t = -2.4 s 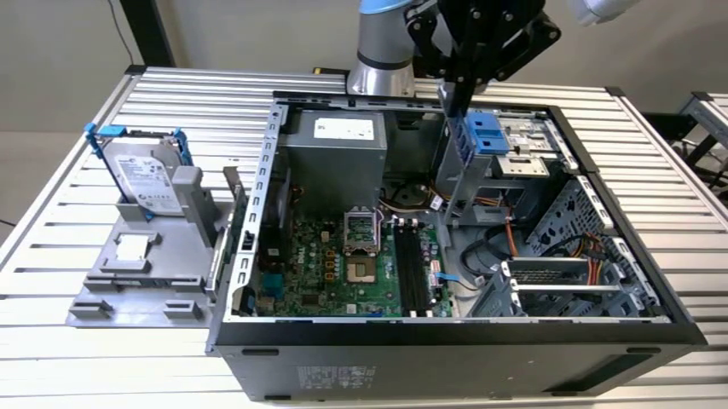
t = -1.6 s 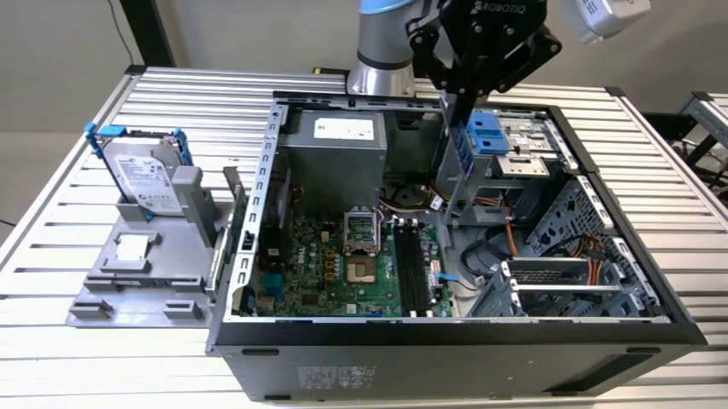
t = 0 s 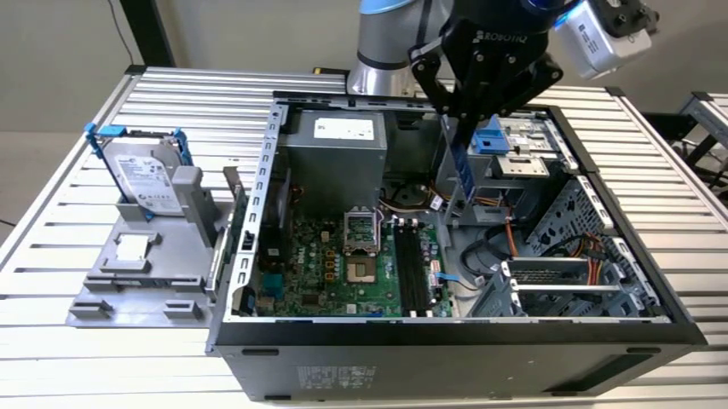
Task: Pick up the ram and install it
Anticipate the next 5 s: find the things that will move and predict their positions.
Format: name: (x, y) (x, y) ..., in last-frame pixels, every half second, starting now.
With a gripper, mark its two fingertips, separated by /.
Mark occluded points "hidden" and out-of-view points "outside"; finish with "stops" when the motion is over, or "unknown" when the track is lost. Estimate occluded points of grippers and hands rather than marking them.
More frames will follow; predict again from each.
blue RAM stick: (458, 156) (457, 162) (456, 168) (454, 174) (454, 179) (452, 184) (452, 188) (452, 192) (452, 195) stops
gripper: (457, 142)/(457, 142) (457, 148)/(457, 148) (456, 153)/(456, 153) (454, 158)/(454, 158) (453, 163)/(453, 163) (452, 167)/(452, 167) (451, 171)/(451, 171) (451, 175)/(451, 175) (451, 178)/(451, 178) stops

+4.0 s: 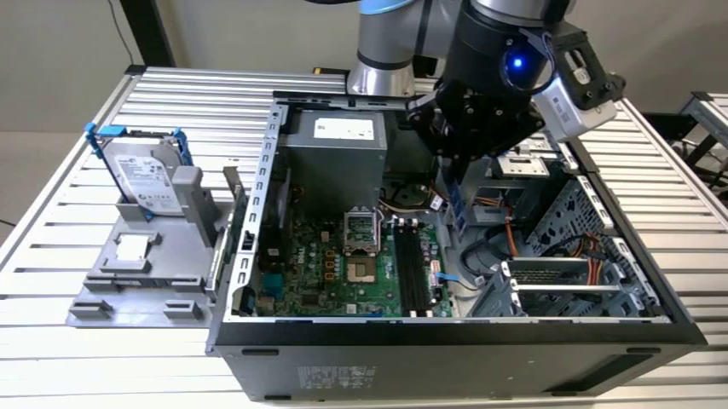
blue RAM stick: (452, 195) (451, 198) (451, 200) (451, 202) (450, 204) (449, 206) (449, 206) (449, 208) stops
gripper: (451, 178)/(451, 178) (452, 179)/(452, 179) (452, 181)/(452, 181) (452, 183)/(452, 183) (451, 185)/(451, 185) (450, 186)/(450, 186) (450, 187)/(450, 187) (450, 189)/(450, 189) (449, 191)/(449, 191) stops

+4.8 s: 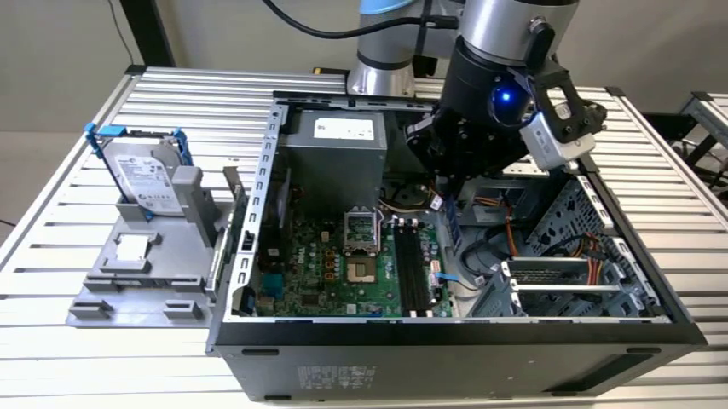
blue RAM stick: (447, 212) (447, 214) (447, 215) (446, 216) (446, 217) (445, 219) (444, 222) (443, 224) (441, 228) (440, 232) (439, 236)
gripper: (448, 194)/(448, 194) (447, 196)/(447, 196) (447, 198)/(447, 198) (447, 198)/(447, 198) (446, 198)/(446, 198) (446, 199)/(446, 199) (446, 200)/(446, 200) (444, 204)/(444, 204) (442, 209)/(442, 209) (440, 213)/(440, 213) (439, 216)/(439, 216)

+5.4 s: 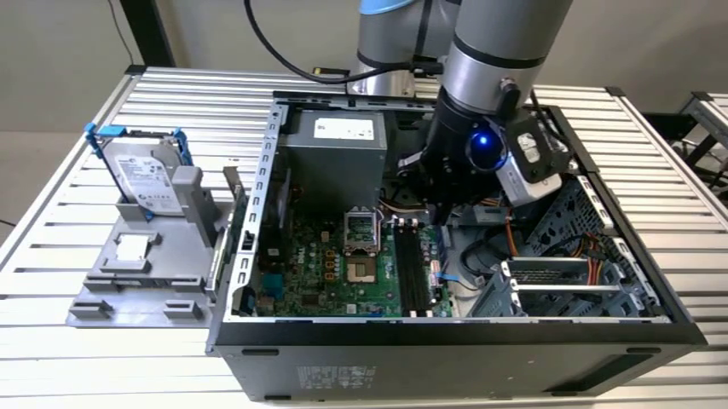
blue RAM stick: (438, 239) (437, 241) (436, 244) (435, 247) (433, 250) (431, 254) (430, 259) (428, 264) stops
gripper: (437, 219)/(437, 219) (435, 223)/(435, 223) (434, 226)/(434, 226) (433, 227)/(433, 227) (431, 231)/(431, 231) (429, 235)/(429, 235) (428, 241)/(428, 241) (427, 247)/(427, 247) (426, 251)/(426, 251) stops

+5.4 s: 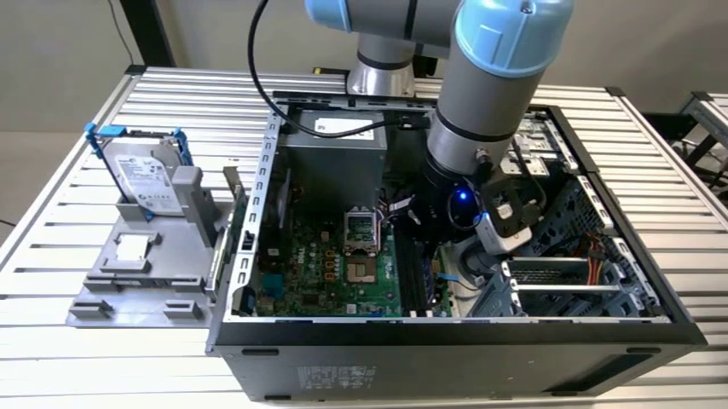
gripper: (426, 253)/(426, 253) (426, 253)/(426, 253) (425, 253)/(425, 253) (424, 254)/(424, 254) (424, 256)/(424, 256) (423, 256)/(423, 256) (423, 258)/(423, 258) (423, 259)/(423, 259) (423, 260)/(423, 260) (456, 255)/(394, 253) (459, 249)/(396, 246)

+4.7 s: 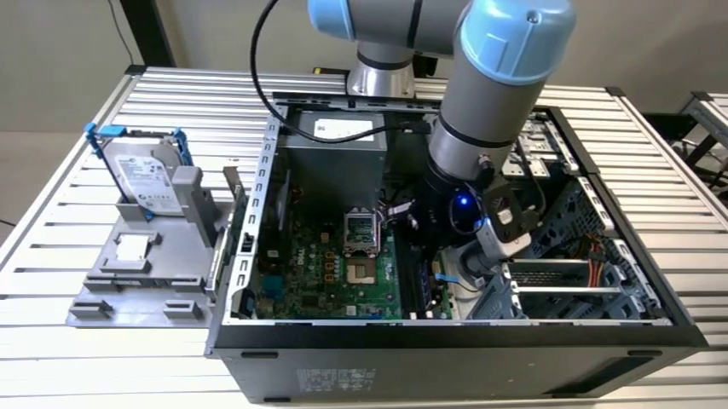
gripper: (456, 254)/(395, 252) (461, 245)/(397, 242) (463, 238)/(399, 235) (429, 243)/(429, 243) stops

